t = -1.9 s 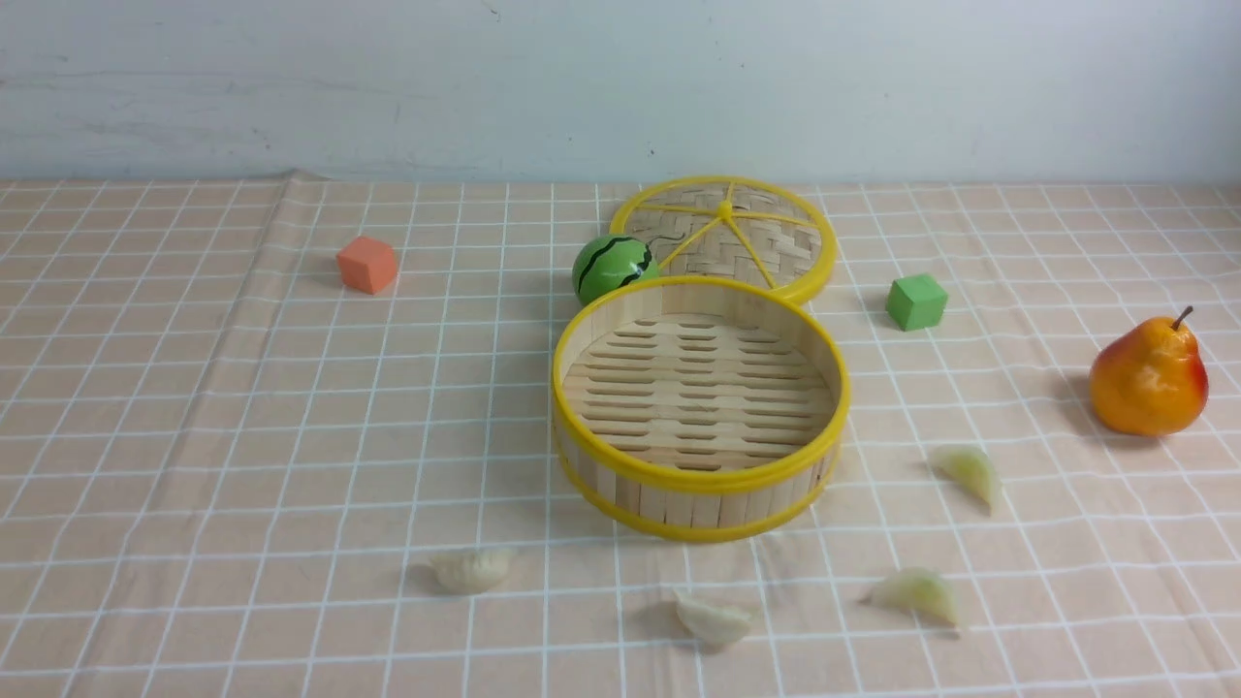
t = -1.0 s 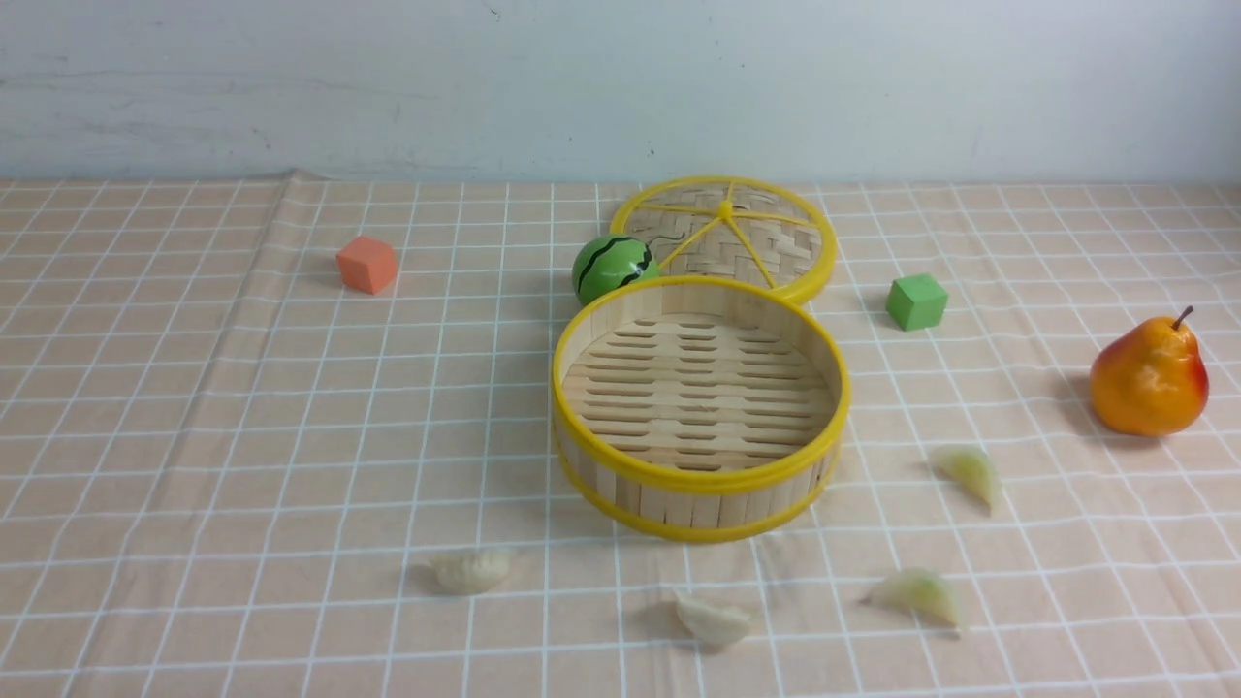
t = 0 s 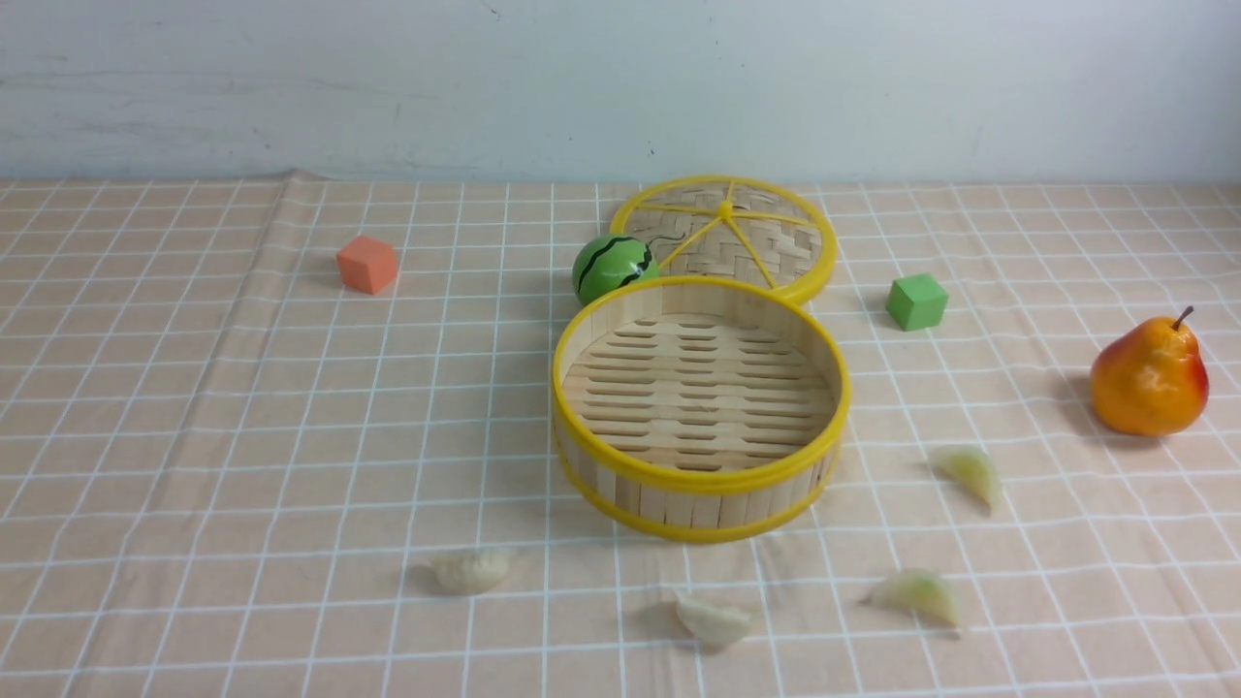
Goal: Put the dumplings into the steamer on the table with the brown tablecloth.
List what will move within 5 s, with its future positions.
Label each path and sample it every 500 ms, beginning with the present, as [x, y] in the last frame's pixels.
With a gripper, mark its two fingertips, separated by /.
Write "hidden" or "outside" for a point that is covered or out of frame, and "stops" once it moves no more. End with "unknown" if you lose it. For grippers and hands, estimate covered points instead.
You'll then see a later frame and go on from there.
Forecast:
white dumpling: [469, 570] [469, 570] [469, 570] [469, 570] [469, 570] [469, 570] [468, 571] [466, 572] [569, 412] [730, 368] hidden
robot's left gripper: outside [53, 696]/[31, 658] [73, 665]/[50, 629] [53, 472]/[53, 472] [241, 466]/[245, 469] [465, 461]/[511, 524] [523, 528]/[561, 576] [513, 548]/[535, 578] [555, 431]/[582, 441] [810, 316]/[839, 323] [801, 341]/[828, 346]
robot's right gripper: outside outside outside [1239, 503]/[1239, 503] [1005, 571]/[1007, 569] [1000, 580]/[1002, 577] [999, 582]/[1002, 578] [998, 620]/[1003, 615] [1028, 643]/[1034, 635] outside/[1193, 696] outside

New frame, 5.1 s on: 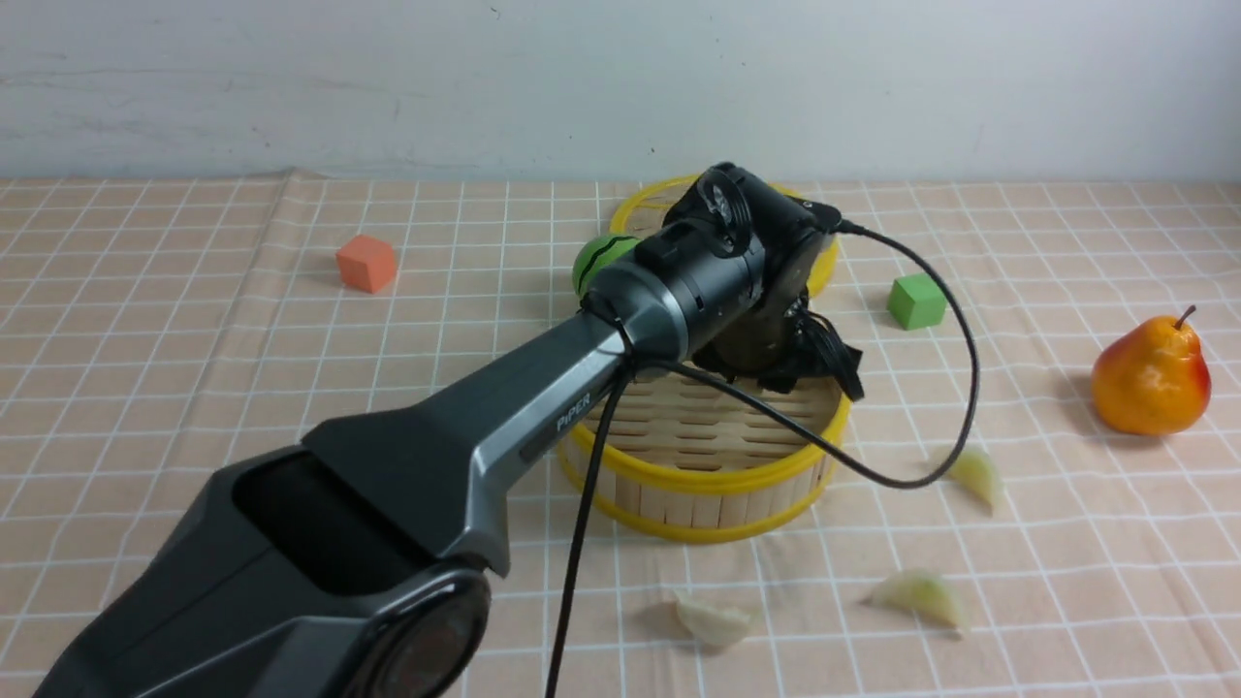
white dumpling: [712, 620] [712, 620] [712, 620] [727, 627] [762, 613] [743, 550] [681, 466] [620, 381] [599, 353] stops
pale green dumpling: [917, 597] [917, 597] [917, 597] [917, 597] [917, 597] [917, 597] [917, 597] [917, 597] [917, 597] [929, 609] [882, 502]
robot's left gripper: [785, 356]/[821, 364] [818, 234]/[902, 248] [742, 560]/[763, 627] [744, 593]/[759, 654] [754, 626]/[767, 667] [795, 429]/[827, 461] [643, 323]/[680, 328] [612, 298]/[679, 308] [475, 21]/[475, 21] [302, 45]/[302, 45] [55, 354]/[55, 354]
robot's right gripper: outside outside outside/[1230, 688] outside outside outside outside [1146, 654]/[1168, 635] [937, 577]/[973, 550] [886, 624]/[944, 578] [867, 529]/[894, 514]

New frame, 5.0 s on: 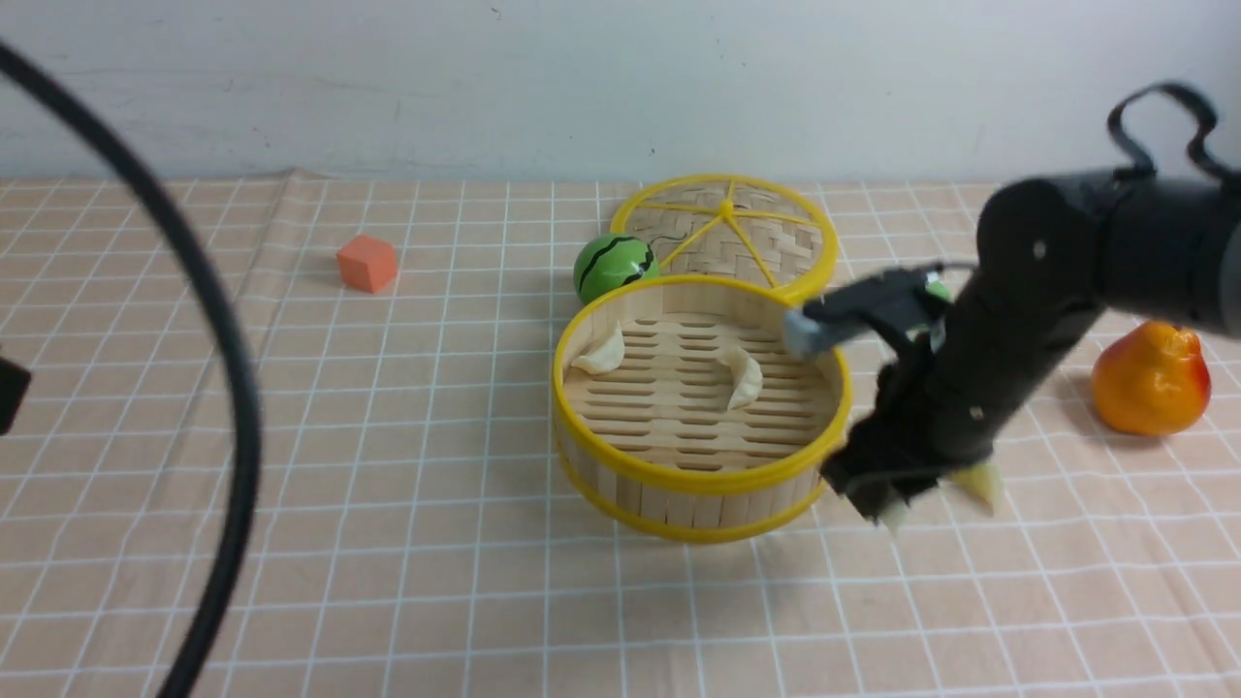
pale green dumpling: [882, 502] [717, 426] [685, 423] [685, 434] stops
pale green dumpling: [971, 475] [971, 475] [971, 475] [971, 475] [973, 475] [973, 468] [937, 427] [831, 402] [725, 377] [661, 363] [661, 363]
robot's left gripper: [55, 354]/[55, 354] outside outside outside outside outside outside outside outside [42, 619]/[48, 621] [73, 650]/[81, 652]
robot's right gripper: [867, 529]/[894, 514] [657, 399]/[685, 385] [669, 450]/[711, 430] [812, 319]/[877, 282] [966, 444]/[1033, 431] [942, 483]/[987, 474] [899, 407]/[928, 401] [680, 352]/[706, 342] [652, 367]/[698, 352] [731, 266]/[761, 251] [798, 244]/[798, 243]

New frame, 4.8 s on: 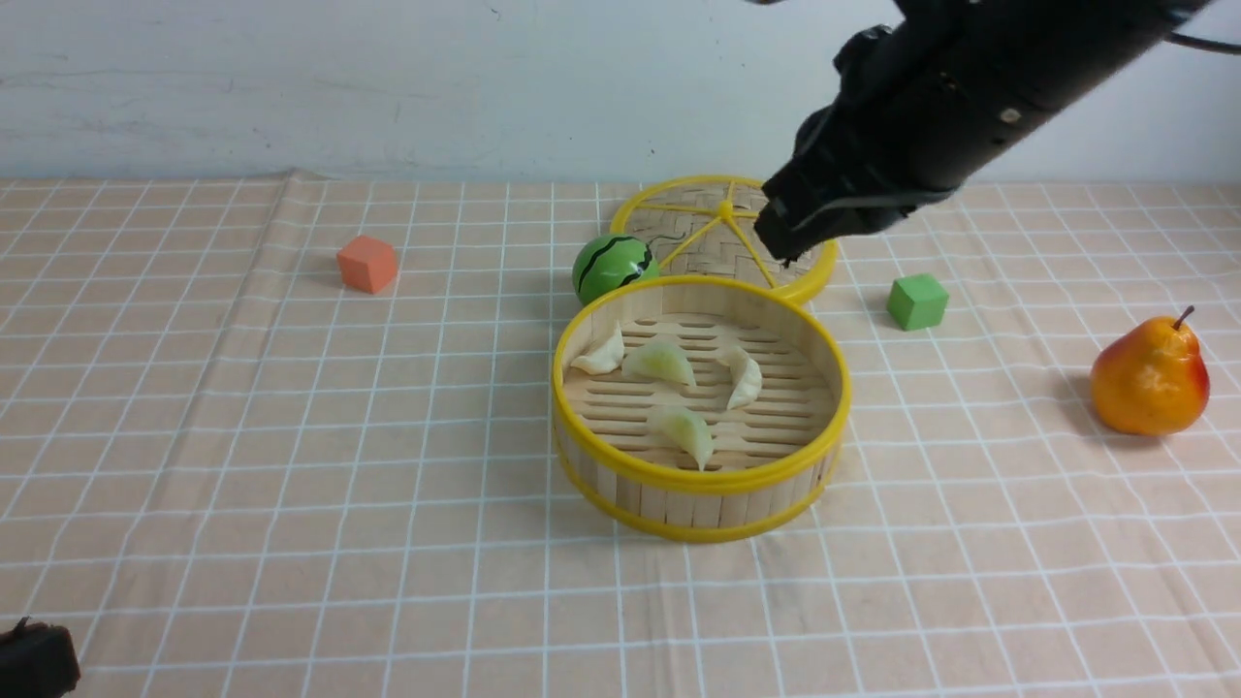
robot's left gripper: [62, 625]/[68, 627] [75, 681]/[84, 684] [75, 684]/[84, 687] [75, 684]/[84, 687] [74, 684]/[85, 687] [72, 684]/[87, 688] [70, 686]/[88, 692] [70, 687]/[89, 692] [68, 686]/[91, 693] [79, 652]/[95, 656] outside
robot's right gripper: [768, 233]/[769, 233] [997, 247]/[998, 246] [1096, 378]/[1098, 374] [1081, 411]/[1081, 411] outside outside outside outside stops

